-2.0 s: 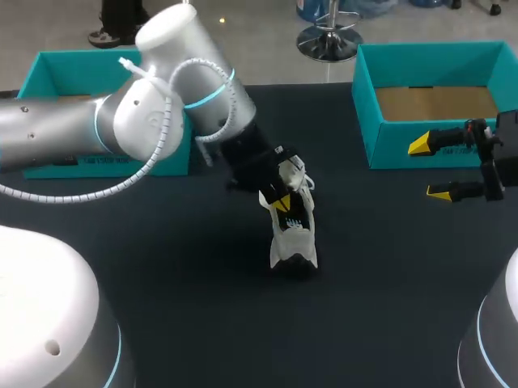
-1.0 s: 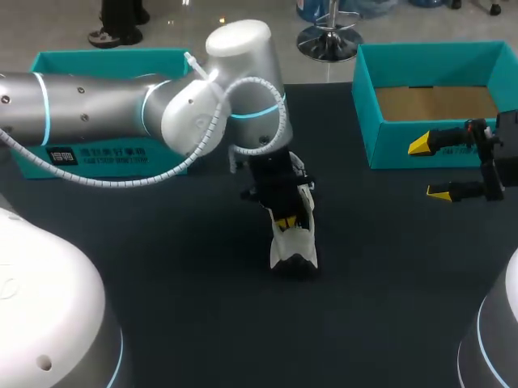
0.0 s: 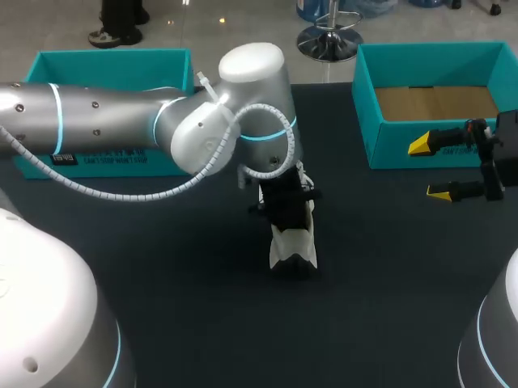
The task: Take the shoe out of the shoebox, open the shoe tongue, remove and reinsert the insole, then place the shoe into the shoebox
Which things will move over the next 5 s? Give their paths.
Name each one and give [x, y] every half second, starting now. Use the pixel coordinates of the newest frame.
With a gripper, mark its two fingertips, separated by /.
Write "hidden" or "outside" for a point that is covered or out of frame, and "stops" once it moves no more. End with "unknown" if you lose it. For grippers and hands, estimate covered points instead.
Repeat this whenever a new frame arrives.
robot's left gripper: [293, 240]/[293, 240] [300, 223]/[300, 223] [300, 235]/[299, 235] [302, 219]/[301, 219] [298, 199]/[291, 201] [310, 195]/[275, 203] [310, 191]/[270, 200] [306, 159]/[267, 172] [303, 133]/[266, 141] [285, 152]/[278, 152] [284, 173]/[283, 173]

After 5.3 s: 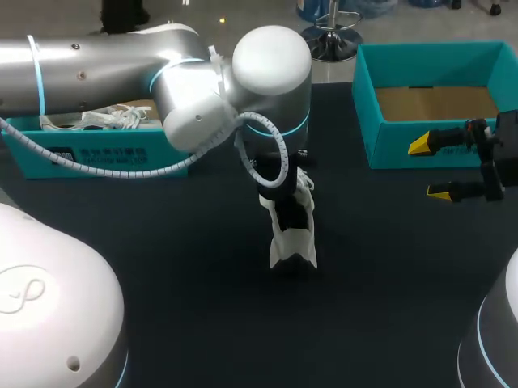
robot's left gripper: [280, 184]/[279, 184] [288, 174]/[288, 174] [284, 201]/[283, 201] [289, 196]/[289, 197] [291, 200]/[290, 200] [287, 203]/[287, 203] [292, 209]/[292, 209] [294, 216]/[292, 225] [297, 217]/[294, 256] [296, 230]/[294, 269] [295, 246]/[295, 276]

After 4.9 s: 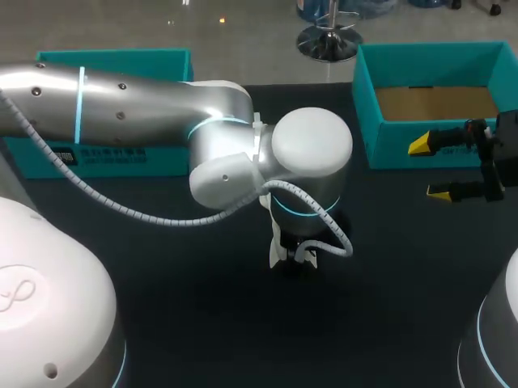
white sneaker with black logo: [289, 214] [293, 214] [290, 203] [282, 170] [275, 143] [262, 133] [233, 107] [198, 82] [158, 69] [115, 57] [87, 47]
robot's left gripper: [295, 242]/[294, 275] [295, 257]/[295, 269] [293, 257]/[293, 264] [294, 232]/[295, 238] [285, 201]/[286, 208] [277, 196]/[278, 202] [238, 151]/[238, 156] [193, 118]/[192, 123] [147, 102]/[145, 106] [103, 84]/[103, 88] [75, 70]/[73, 73]

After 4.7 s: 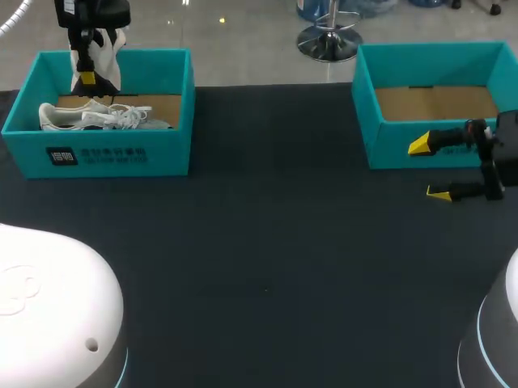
white sneaker with black logo: [98, 53] [80, 43] [69, 36] [73, 35] [78, 34] [85, 33] [90, 38] [94, 48] [97, 57] [100, 65] [105, 75]
robot's left gripper: [89, 79]/[88, 82] [66, 65]/[64, 68] [46, 56]/[44, 59] [42, 60]/[40, 62] [46, 57]/[43, 60] [42, 54]/[36, 55] [37, 47]/[30, 47] [28, 49]/[21, 48] [34, 52]/[27, 50] [34, 61]/[28, 60] [45, 71]/[39, 70]

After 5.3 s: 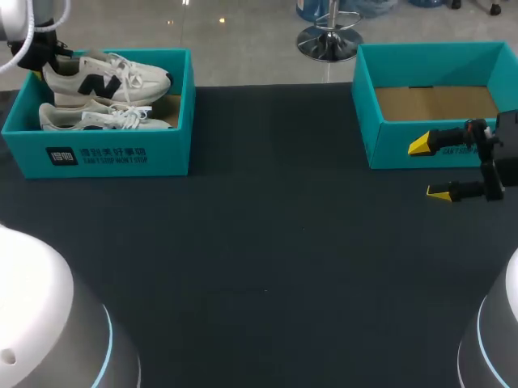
white sneaker with black logo: [108, 81] [113, 93] [111, 98] stops
robot's left gripper: [50, 79]/[44, 78] [57, 93]/[51, 92] [70, 87]/[43, 83] [67, 65]/[31, 64] [59, 58]/[20, 55] [60, 76]/[21, 72] [55, 103]/[16, 98] [58, 112]/[26, 109] [55, 117]/[36, 116] [56, 122]/[35, 120] [59, 129]/[38, 127]

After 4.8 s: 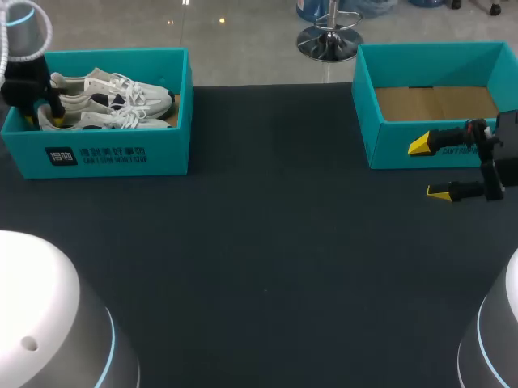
white sneaker with black logo: [106, 127] [106, 127] [104, 119] [98, 100] [93, 76] [93, 71] [101, 75] [114, 86] [142, 114] [181, 145] [223, 175]
robot's left gripper: [57, 126]/[37, 125] [55, 132]/[40, 131] [48, 128]/[42, 128] [36, 102]/[30, 101] [24, 80]/[18, 80] [23, 74]/[16, 73] [25, 76]/[18, 75] [42, 93]/[34, 92] [67, 121]/[59, 120] [103, 151]/[95, 151] [144, 180]/[136, 180]

